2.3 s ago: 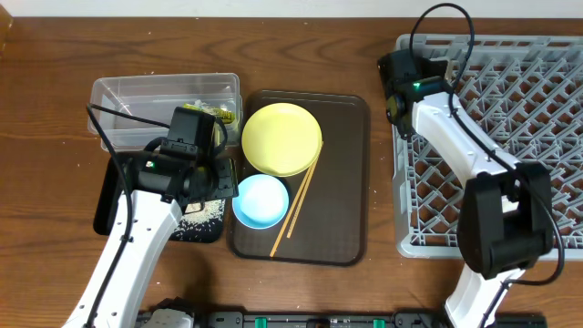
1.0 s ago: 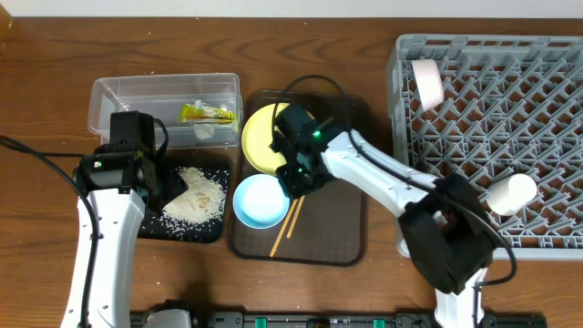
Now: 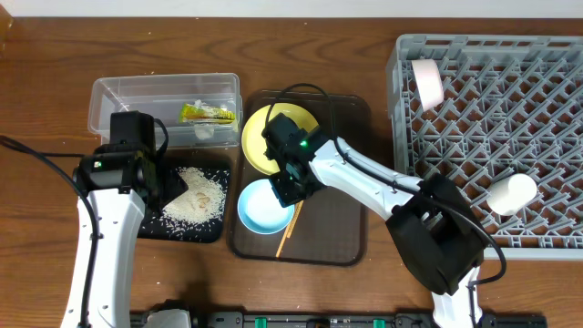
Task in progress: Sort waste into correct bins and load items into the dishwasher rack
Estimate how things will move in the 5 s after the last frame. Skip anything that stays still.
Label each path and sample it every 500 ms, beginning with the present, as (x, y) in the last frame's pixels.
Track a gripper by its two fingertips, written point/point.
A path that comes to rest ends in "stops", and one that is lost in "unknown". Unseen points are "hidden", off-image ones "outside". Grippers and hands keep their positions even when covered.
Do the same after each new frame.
light blue bowl: (265, 206) (330, 130) (427, 63) (487, 61) (504, 66) (491, 74) (476, 81) (466, 86) stops
robot's right gripper: (288, 197)/(288, 197) (361, 108)/(361, 108) (509, 42)/(509, 42) (541, 51)/(541, 51) (530, 66)/(530, 66) (508, 89)/(508, 89) (473, 115)/(480, 116) (447, 100)/(464, 104) (340, 128)/(356, 126) (311, 150)/(325, 149) (319, 147)/(322, 147)

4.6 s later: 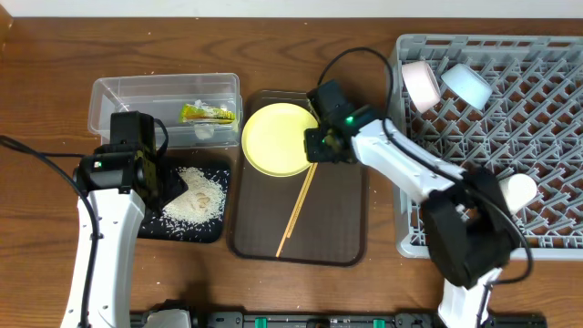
yellow plate: (281, 139) (280, 139) (290, 133) (362, 93) (468, 90) (497, 127) (483, 140) stops
robot's right gripper: (310, 150)/(324, 149) (319, 145)/(321, 145) (324, 136)/(324, 136) (407, 86)/(407, 86) (554, 89)/(554, 89) (554, 113)/(554, 113) (514, 106)/(532, 107) (485, 90)/(528, 97) (401, 137)/(435, 139) (325, 173)/(356, 169) (303, 201)/(333, 198)

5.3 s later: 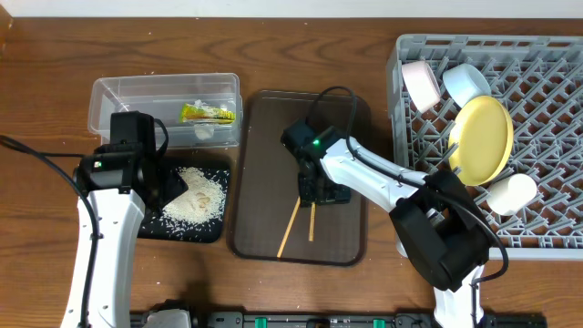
wooden chopstick: (314, 190) (338, 172) (366, 158) (409, 160) (419, 178) (416, 188) stops
wooden chopstick: (296, 208) (297, 208) (297, 208) (297, 208) (297, 208) (297, 208) (297, 208) (299, 208) (311, 196) (367, 168) (418, 165)
robot's left gripper: (139, 209)/(171, 187) (139, 210)/(171, 188) (139, 210)/(171, 188) (139, 210)/(171, 188) (139, 210)/(171, 188) (139, 210)/(171, 188) (139, 210)/(171, 188) (139, 210)/(171, 188) (139, 210)/(171, 188) (139, 210)/(171, 188) (153, 200)/(184, 179)
robot's right gripper: (311, 202)/(332, 201) (327, 204)/(328, 204) (377, 163)/(377, 163) (433, 162)/(433, 162) (411, 168)/(430, 167) (391, 132)/(412, 131) (304, 169)/(323, 165) (288, 214)/(306, 211) (304, 212)/(304, 212) (360, 162)/(360, 162) (431, 164)/(431, 164)

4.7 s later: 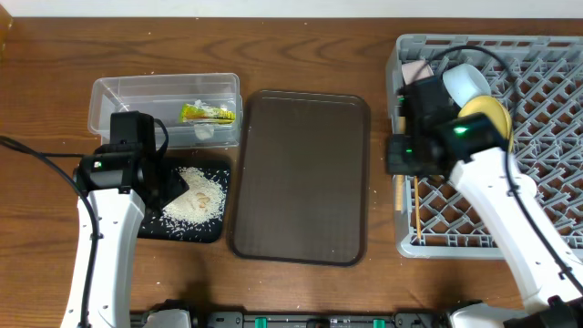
wooden chopstick: (400, 155) (431, 171) (420, 167) (414, 166) stops
robot's left gripper: (141, 209)/(172, 187) (169, 194)/(202, 178) (193, 193)/(228, 186) (192, 196)/(228, 190) (186, 204)/(222, 199) (175, 216)/(213, 212) stops
robot's right gripper: (402, 160)/(402, 160) (429, 172)/(429, 172) (417, 166)/(431, 166) (410, 150)/(443, 155) (412, 172)/(456, 179) (427, 191)/(477, 194) (426, 206)/(475, 210) (428, 208)/(478, 213) (432, 193)/(483, 193) (435, 181)/(486, 182) (430, 186)/(481, 185)

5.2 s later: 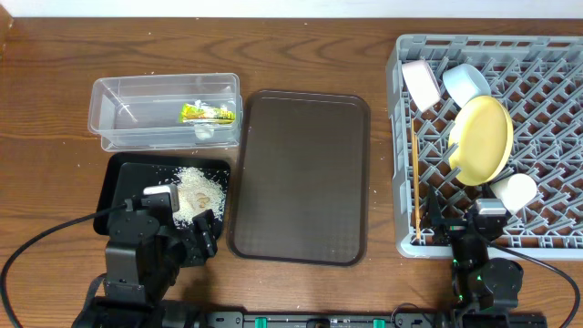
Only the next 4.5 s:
robot's left gripper: (175, 215)/(213, 212) (175, 215)/(213, 212) (175, 215)/(213, 212) (175, 215)/(213, 212) (168, 217)/(205, 212) (167, 203)/(201, 197) (167, 186)/(203, 184) stops

